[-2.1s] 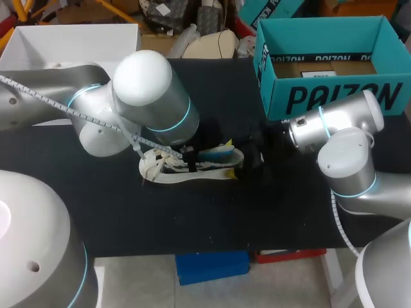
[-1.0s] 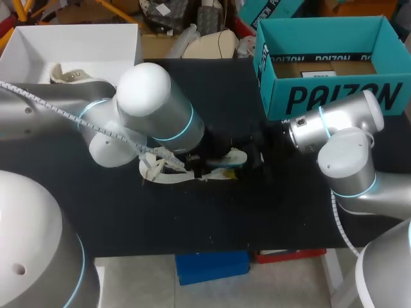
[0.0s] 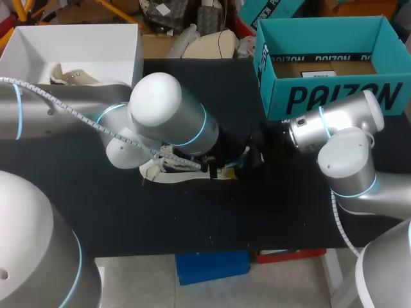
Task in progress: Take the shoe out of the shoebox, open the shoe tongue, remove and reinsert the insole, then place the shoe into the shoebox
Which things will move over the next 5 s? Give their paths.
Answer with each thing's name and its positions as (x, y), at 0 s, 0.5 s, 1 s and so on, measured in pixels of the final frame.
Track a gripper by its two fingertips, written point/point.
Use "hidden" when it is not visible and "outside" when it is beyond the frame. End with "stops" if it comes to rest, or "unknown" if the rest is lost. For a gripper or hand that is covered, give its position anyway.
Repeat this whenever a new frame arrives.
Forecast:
blue and white insole: (219, 159) (224, 155) (232, 145) (245, 126) (240, 119) (235, 119) (227, 116) (226, 110) (228, 101) stops
robot's left gripper: (235, 156)/(236, 161) (240, 156)/(241, 158) (249, 141)/(250, 143) (271, 108)/(271, 110) (260, 95)/(260, 98) (251, 89)/(251, 90) (233, 81)/(233, 82) (223, 68)/(223, 70) (226, 59)/(225, 61) (222, 55)/(222, 56) (222, 55)/(222, 57)

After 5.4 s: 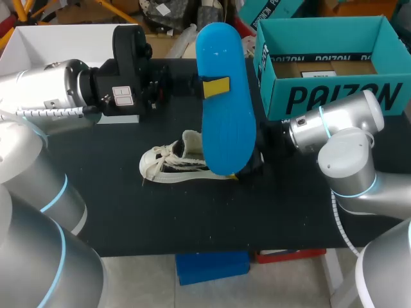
robot's right gripper: (225, 174)/(224, 153) (230, 174)/(227, 149) (232, 173)/(229, 148) (228, 175)/(224, 150) (226, 172)/(222, 148) (225, 173)/(221, 149) (226, 172)/(220, 149) (228, 168)/(223, 144) (232, 169)/(227, 145) (233, 173)/(229, 149) (237, 164)/(232, 140)

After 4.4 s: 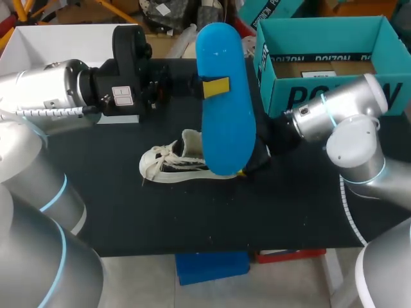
black and white canvas shoe: (191, 160) (191, 160) (191, 160) (191, 160) (191, 160) (191, 160) (191, 160) (201, 147) (212, 134) (214, 137) (212, 142)
robot's right gripper: (232, 172)/(228, 148) (237, 167)/(232, 143) (231, 155)/(225, 132) (211, 154)/(208, 130) (204, 160)/(201, 137) (202, 155)/(201, 146) (202, 151)/(202, 151) (214, 135)/(214, 135) (228, 127)/(228, 127) (229, 130)/(230, 130) (227, 136)/(228, 136)

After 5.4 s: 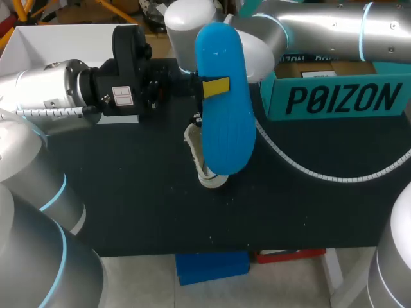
blue and white insole: (226, 100) (226, 100) (226, 100) (226, 100) (226, 100) (226, 100) (220, 108) (212, 117) (210, 122) (211, 135) (211, 154)
robot's left gripper: (222, 56)/(221, 57) (222, 56)/(221, 57) (222, 56)/(221, 57) (222, 56)/(221, 57) (222, 56)/(221, 57) (222, 55)/(221, 57) (222, 57)/(222, 59) (212, 94)/(212, 97) (212, 107)/(212, 110) (222, 125)/(222, 128) (213, 156)/(213, 160)
robot's right gripper: (225, 145)/(226, 145) (214, 146)/(228, 145) (199, 131)/(231, 135) (208, 130)/(237, 137) (213, 114)/(238, 130) (219, 102)/(235, 123) (223, 100)/(229, 122) stops

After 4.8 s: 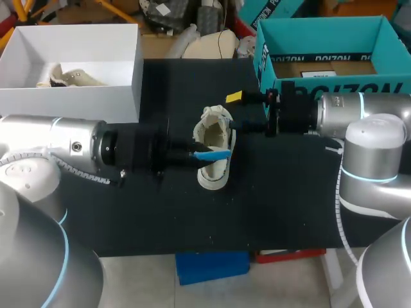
blue and white insole: (213, 155) (209, 153) (209, 151) (209, 149) (208, 149) (203, 148) (202, 142) (204, 142) stops
robot's left gripper: (216, 149)/(216, 153) (213, 153)/(213, 156) (214, 166)/(214, 169) (205, 175)/(205, 177) (208, 172)/(208, 173) (204, 172)/(204, 174) (203, 163)/(203, 165) stops
robot's right gripper: (226, 101)/(229, 123) (226, 101)/(229, 123) (226, 101)/(229, 123) (226, 101)/(229, 123) (226, 101)/(229, 123) (225, 101)/(228, 123) (225, 101)/(228, 123) (226, 101)/(229, 123) (210, 121)/(214, 137) (200, 131)/(202, 137) (202, 131)/(202, 132)

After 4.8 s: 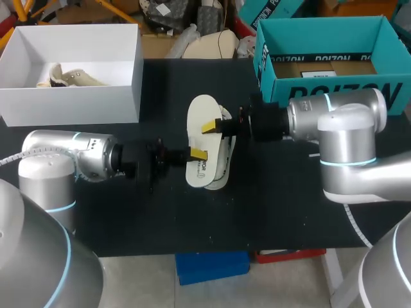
robot's left gripper: (205, 162)/(205, 163) (201, 156)/(201, 162) (182, 145)/(175, 163) (199, 133)/(179, 149) (202, 136)/(176, 149) (215, 141)/(181, 151) (216, 154)/(177, 158) (221, 157)/(181, 158) (223, 133)/(185, 134) (220, 100)/(184, 104) (221, 93)/(186, 97)

